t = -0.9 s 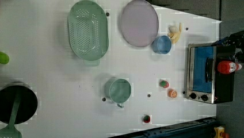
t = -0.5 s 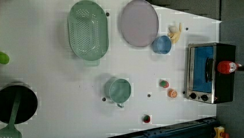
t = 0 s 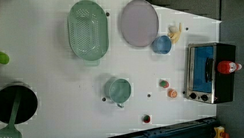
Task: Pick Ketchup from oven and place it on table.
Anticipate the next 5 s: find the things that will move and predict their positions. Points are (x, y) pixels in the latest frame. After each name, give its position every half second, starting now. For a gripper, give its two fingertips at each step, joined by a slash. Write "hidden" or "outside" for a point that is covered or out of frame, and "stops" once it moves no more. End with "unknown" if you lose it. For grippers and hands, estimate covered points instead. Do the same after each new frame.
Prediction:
red ketchup bottle: (228, 67) (228, 67) (228, 67) (228, 67) (227, 67) (229, 65) (231, 61) (234, 57) (230, 54) (192, 58) (171, 68)
black robot gripper: outside outside outside outside (224, 59)/(226, 75) (224, 59)/(228, 72) (225, 55)/(230, 66) (225, 51)/(232, 60) (219, 49)/(227, 56) (180, 58)/(191, 64) (162, 67)/(172, 74)

